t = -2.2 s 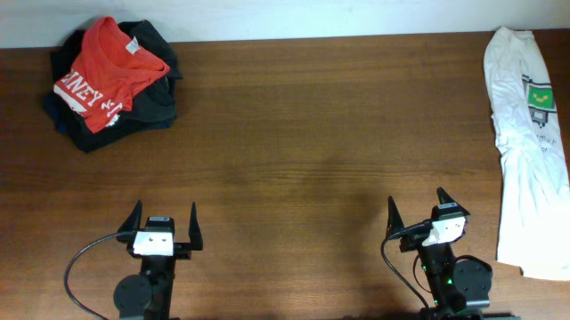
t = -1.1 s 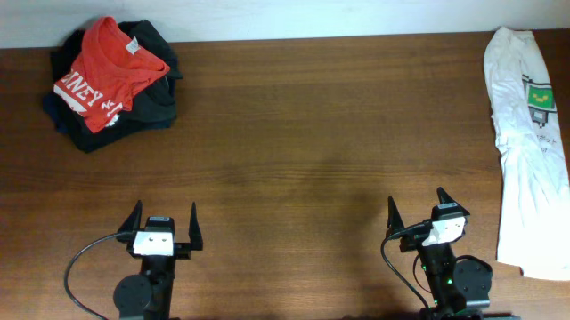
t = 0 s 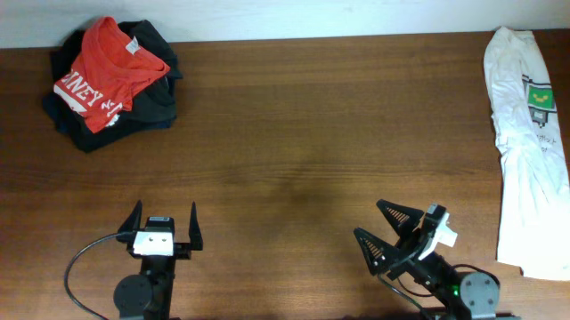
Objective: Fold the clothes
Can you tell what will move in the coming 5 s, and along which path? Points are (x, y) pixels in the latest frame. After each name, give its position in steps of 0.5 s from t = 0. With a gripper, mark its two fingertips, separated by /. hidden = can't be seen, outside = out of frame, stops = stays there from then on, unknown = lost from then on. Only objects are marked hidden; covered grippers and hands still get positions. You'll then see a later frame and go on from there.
white T-shirt with green robot print: (531, 157) (531, 157) (531, 157) (531, 157) (531, 157) (531, 158) (463, 158) (378, 158) (310, 157) stops
robot's right gripper: (358, 228)/(379, 202) (404, 169)/(446, 161) (474, 76)/(525, 85) (494, 126)/(535, 129) (495, 129)/(516, 129) (507, 130)/(508, 130) (434, 79)/(434, 79) (220, 142)/(221, 141) (243, 151)/(279, 135) (427, 127)/(469, 142) (428, 142)/(459, 156)

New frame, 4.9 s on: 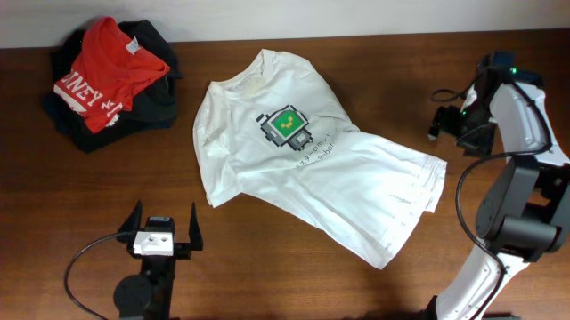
white T-shirt with green robot print: (310, 157) (310, 157) (321, 148) (323, 136) stops
robot's left gripper: (142, 203)/(191, 205) (142, 203)/(191, 205) (142, 203)/(191, 205) (142, 203)/(191, 205) (142, 203)/(191, 205) (142, 203)/(191, 205) (142, 203)/(191, 205) (142, 203)/(191, 205) (190, 200)/(231, 224) (184, 181)/(228, 205) (226, 149)/(261, 167)
robot's right gripper: (430, 139)/(462, 153) (425, 162)/(445, 171) (444, 131)/(444, 131) (444, 89)/(489, 100) (424, 145)/(466, 160) (420, 169)/(461, 185) (426, 164)/(467, 180) stops

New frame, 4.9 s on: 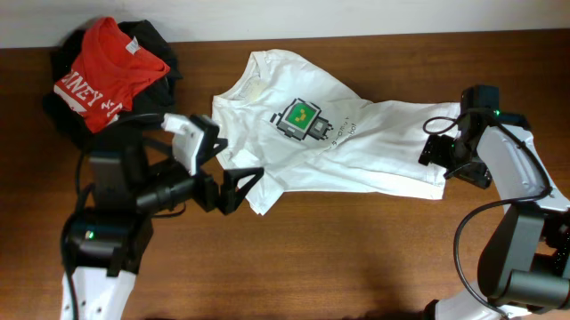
white T-shirt with green robot print: (320, 136) (320, 136) (320, 136) (320, 136) (320, 136) (318, 141) (315, 147) (307, 153) stops
robot's left gripper: (226, 145)/(260, 173) (225, 163)/(270, 163) (227, 194)/(264, 184) (231, 190)/(260, 179) (224, 188)/(253, 180) (241, 186)/(242, 186) (225, 195)/(225, 195) (155, 210)/(193, 195) (165, 231)/(205, 220) (178, 227)/(213, 221) (190, 219)/(198, 218)
robot's right gripper: (428, 162)/(468, 179) (427, 162)/(468, 179) (428, 162)/(468, 179) (428, 162)/(468, 179) (427, 162)/(468, 179) (428, 162)/(468, 179) (428, 162)/(468, 178) (410, 187)/(448, 209) (411, 191)/(448, 213) (408, 199)/(444, 221) (408, 203)/(445, 225)

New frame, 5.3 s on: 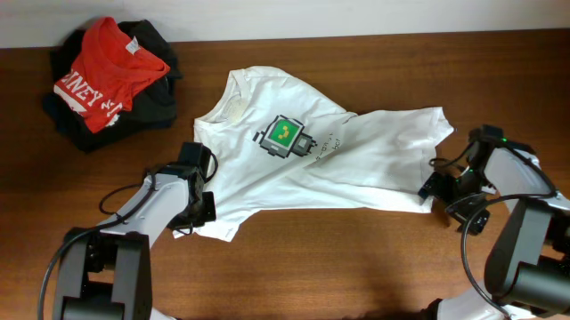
white T-shirt with green robot print: (305, 156) (307, 158) (312, 165) (302, 191) (304, 182) (316, 148) (315, 156) stops
robot's left gripper: (191, 220)/(193, 220) (190, 221)/(192, 221) (186, 208)/(186, 208) (81, 212)/(81, 212) (159, 59)/(159, 59) (204, 67)/(204, 67) (207, 104)/(207, 104) (212, 135)/(214, 135) (196, 137)/(227, 132) (217, 140)/(217, 140) (192, 139)/(208, 136)
robot's right gripper: (421, 204)/(456, 230) (420, 207)/(434, 215) (443, 206)/(443, 206) (532, 173)/(532, 173) (502, 69)/(502, 69) (464, 64)/(464, 65) (457, 85)/(457, 85) (457, 103)/(460, 103) (436, 110)/(473, 121) (436, 111)/(469, 121) (431, 112)/(463, 123)

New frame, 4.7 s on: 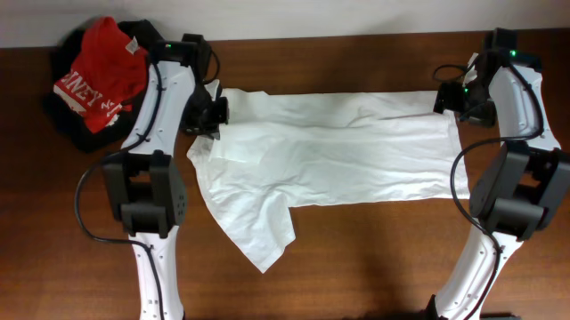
white T-shirt with green robot print: (315, 160) (315, 160) (315, 160) (315, 160) (315, 160) (315, 160) (315, 160) (315, 160) (315, 160) (316, 164) (321, 181)
robot's left gripper: (218, 137)/(219, 137) (193, 138)/(213, 135) (187, 143)/(232, 136) (213, 210)/(258, 199) (226, 253)/(260, 228) (224, 259)/(260, 237) (254, 242)/(254, 242) (253, 241)/(253, 241) (253, 241)/(253, 241) (235, 257)/(235, 257) (229, 246)/(229, 246)
robot's right gripper: (436, 111)/(469, 121) (436, 113)/(468, 129) (453, 132)/(498, 156) (442, 166)/(484, 190) (432, 161)/(471, 183) (432, 161)/(471, 183) (439, 163)/(479, 186) (445, 176)/(480, 199) (445, 183)/(473, 204) (463, 207)/(467, 210) (503, 182)/(503, 182)

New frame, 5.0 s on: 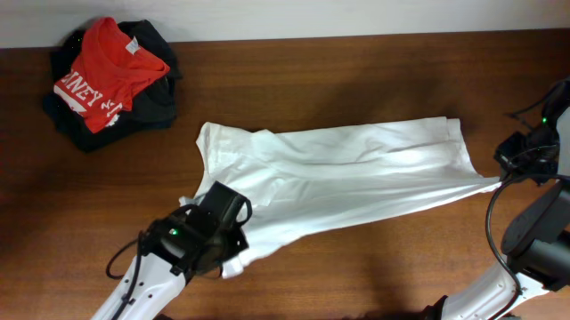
white T-shirt with green robot print: (321, 181) (326, 161) (321, 160) (321, 160) (276, 173) (257, 180) (260, 184) (264, 188) (264, 188) (264, 189) (277, 187)
robot's left gripper: (229, 246)/(229, 246) (217, 173)/(217, 173) (176, 174)/(204, 147) (232, 173)/(240, 169) (185, 203)/(187, 201) (156, 217)/(167, 208) (155, 218)/(166, 209) (131, 232)/(165, 207) (131, 231)/(166, 205) (134, 230)/(168, 204) (135, 229)/(169, 203)
robot's right gripper: (503, 182)/(503, 182) (488, 123)/(488, 123) (456, 106)/(489, 127) (441, 119)/(448, 122) (411, 140)/(438, 150) (379, 159)/(398, 163) (403, 167)/(403, 167) (406, 172)/(447, 181) (386, 161)/(418, 169) (389, 175)/(389, 175) (392, 163)/(392, 163)

